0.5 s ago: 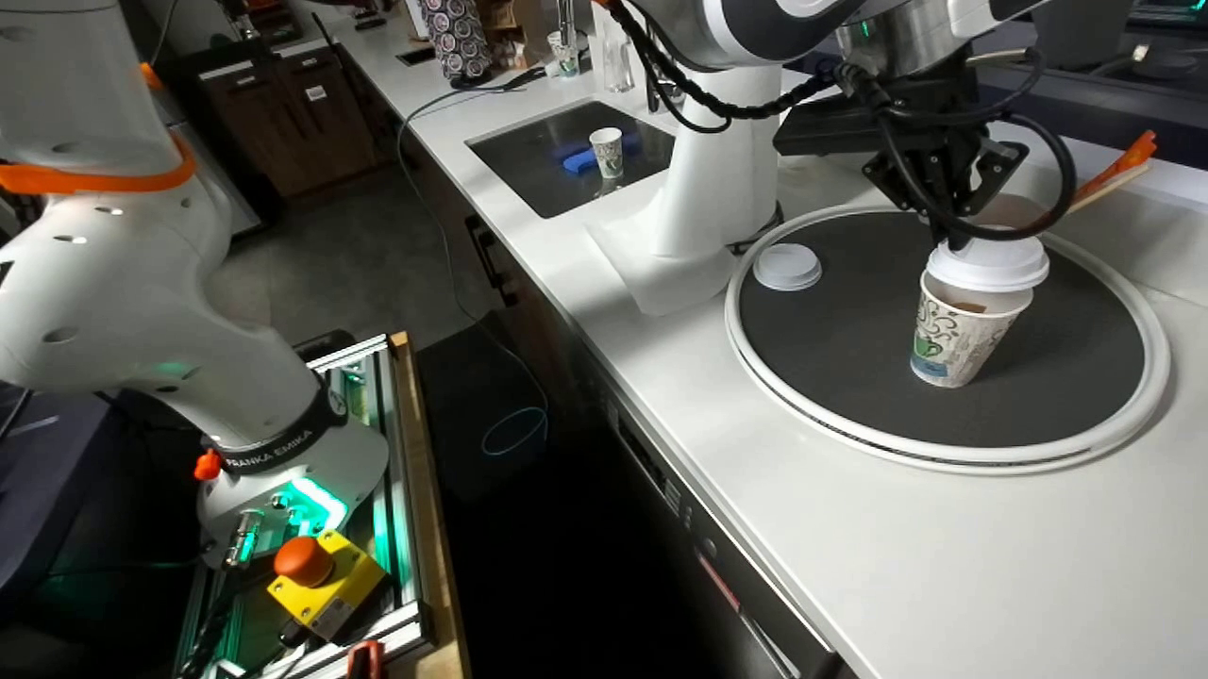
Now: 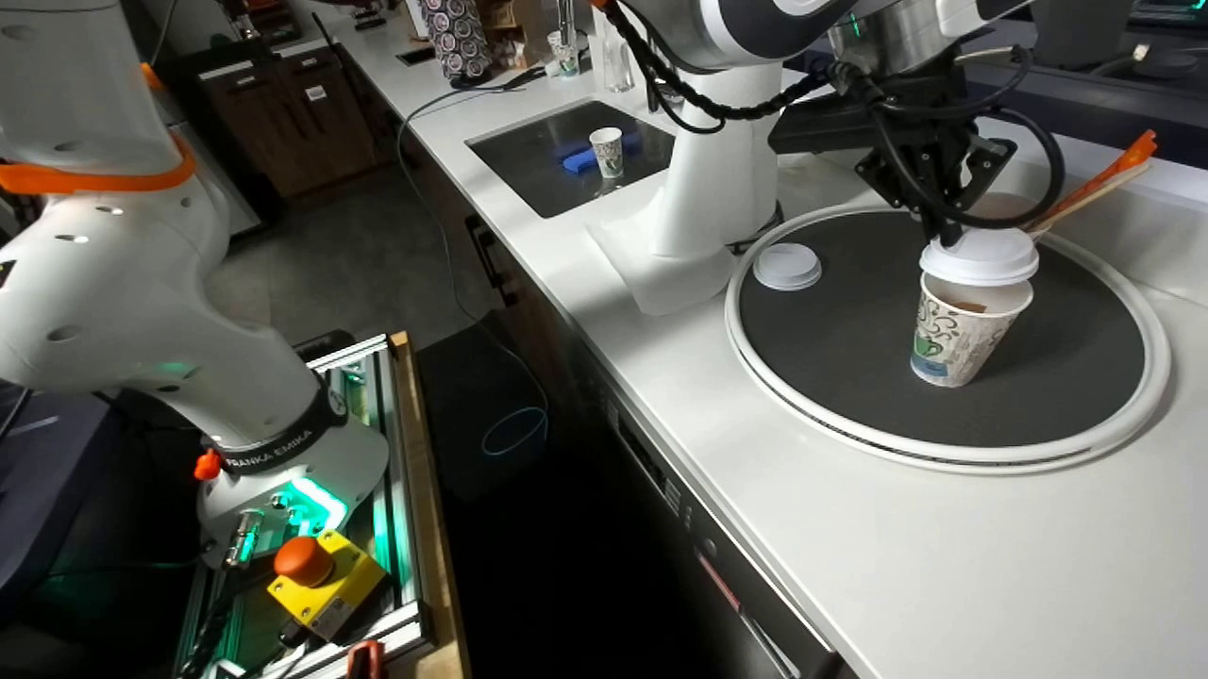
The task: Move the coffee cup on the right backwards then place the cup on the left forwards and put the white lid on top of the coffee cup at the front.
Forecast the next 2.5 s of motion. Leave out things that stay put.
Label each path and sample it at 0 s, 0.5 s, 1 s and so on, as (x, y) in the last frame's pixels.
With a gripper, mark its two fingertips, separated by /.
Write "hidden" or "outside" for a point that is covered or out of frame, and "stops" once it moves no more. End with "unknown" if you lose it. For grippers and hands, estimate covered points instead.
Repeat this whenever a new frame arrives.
large white plastic lid: (980, 255) (974, 270) (973, 279) stops
gripper: (951, 241)/(942, 241) (945, 258)/(937, 257) (944, 264)/(935, 264) (951, 265)/(942, 264) (962, 266)/(933, 262) (995, 241)/(913, 233)

